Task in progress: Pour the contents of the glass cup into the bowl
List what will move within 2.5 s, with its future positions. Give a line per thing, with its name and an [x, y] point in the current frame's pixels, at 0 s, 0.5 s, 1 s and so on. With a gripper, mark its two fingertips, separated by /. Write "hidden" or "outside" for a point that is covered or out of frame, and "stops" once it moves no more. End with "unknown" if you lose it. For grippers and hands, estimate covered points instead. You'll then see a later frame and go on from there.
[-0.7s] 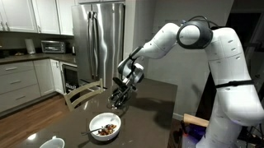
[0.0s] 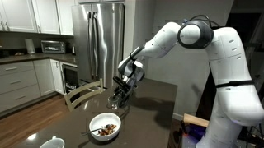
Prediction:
gripper: [120, 105]/[114, 99] [120, 102]/[114, 95] [120, 102]/[114, 95] [121, 100]/[115, 93] [124, 96]/[118, 89] [122, 88]/[115, 82]

